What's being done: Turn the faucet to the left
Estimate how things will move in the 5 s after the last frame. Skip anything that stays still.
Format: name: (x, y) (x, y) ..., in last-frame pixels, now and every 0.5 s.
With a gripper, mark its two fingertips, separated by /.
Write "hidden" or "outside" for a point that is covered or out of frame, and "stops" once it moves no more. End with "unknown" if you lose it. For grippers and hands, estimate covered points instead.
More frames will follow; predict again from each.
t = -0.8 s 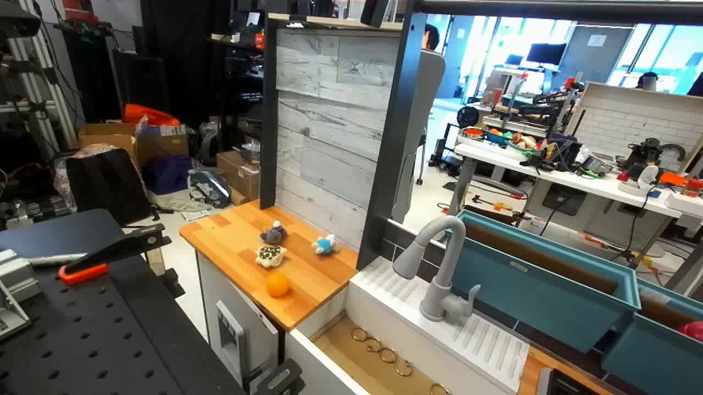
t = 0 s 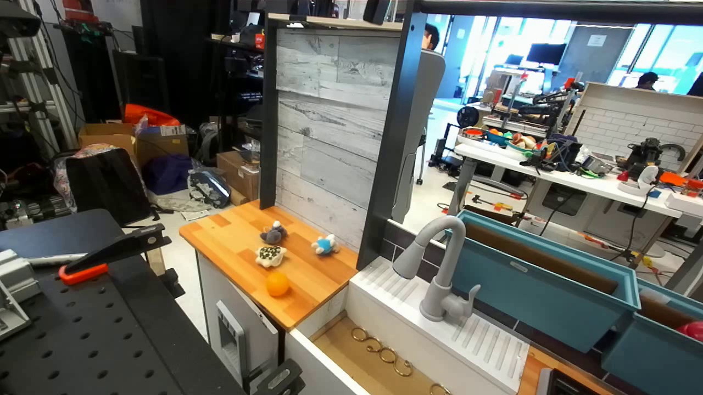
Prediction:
gripper: (371, 23)/outside (371, 40)/(281, 4) (382, 178)/(306, 143) (369, 276)/(309, 238) (375, 279)/(323, 246) (412, 281)/(360, 254) (422, 272)/(374, 251) (413, 266)/(367, 246) (396, 244)/(354, 223) (350, 207)/(313, 188) (312, 226)/(273, 202)

